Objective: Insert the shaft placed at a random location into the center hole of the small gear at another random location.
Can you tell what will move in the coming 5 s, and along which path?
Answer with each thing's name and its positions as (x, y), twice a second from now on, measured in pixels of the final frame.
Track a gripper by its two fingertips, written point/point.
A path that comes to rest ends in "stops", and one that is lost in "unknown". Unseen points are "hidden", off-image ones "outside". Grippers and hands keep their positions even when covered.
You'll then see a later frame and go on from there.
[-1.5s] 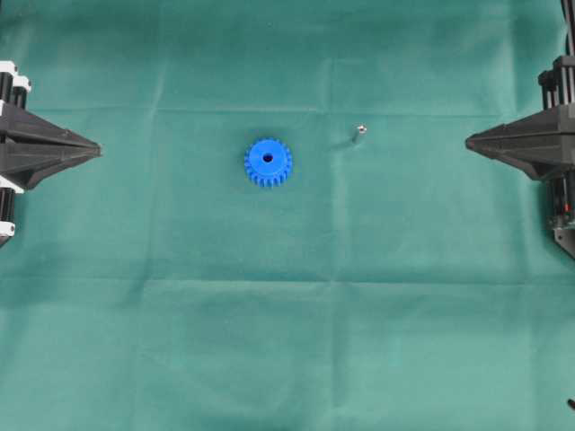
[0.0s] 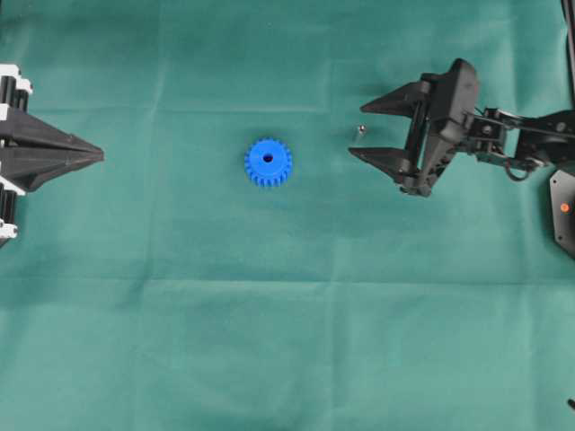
small metal shaft: (359, 134) (359, 134) (359, 134) (359, 130) (358, 123) (326, 131) (287, 143) (270, 149) stops
robot's left gripper: (91, 141)/(90, 147) (93, 142)/(92, 148) (93, 143)/(92, 148) (93, 142)/(93, 148) (93, 143)/(93, 148) (94, 143)/(94, 149) (102, 146)/(101, 151) stops
robot's right gripper: (345, 152)/(358, 104) (345, 140)/(351, 119) (347, 131)/(349, 124) (353, 121)/(355, 114) (351, 119)/(354, 112) (308, 133)/(310, 125) (265, 147)/(266, 139) (250, 146)/(252, 138) (251, 151)/(252, 143) (251, 152)/(252, 144) (249, 146)/(250, 138)

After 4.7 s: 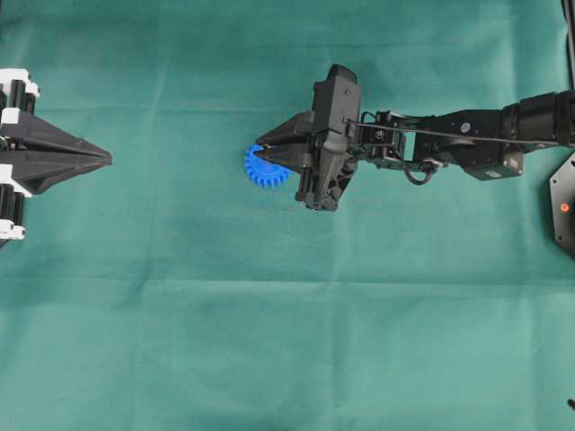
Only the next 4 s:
robot's right gripper: (250, 151)/(252, 143) (249, 144)/(250, 136) (251, 148)/(252, 140) (251, 150)/(253, 142) (251, 154)/(253, 147) (251, 156)/(252, 148) (247, 177)/(256, 127) (247, 168)/(256, 118) (257, 166)/(265, 116)

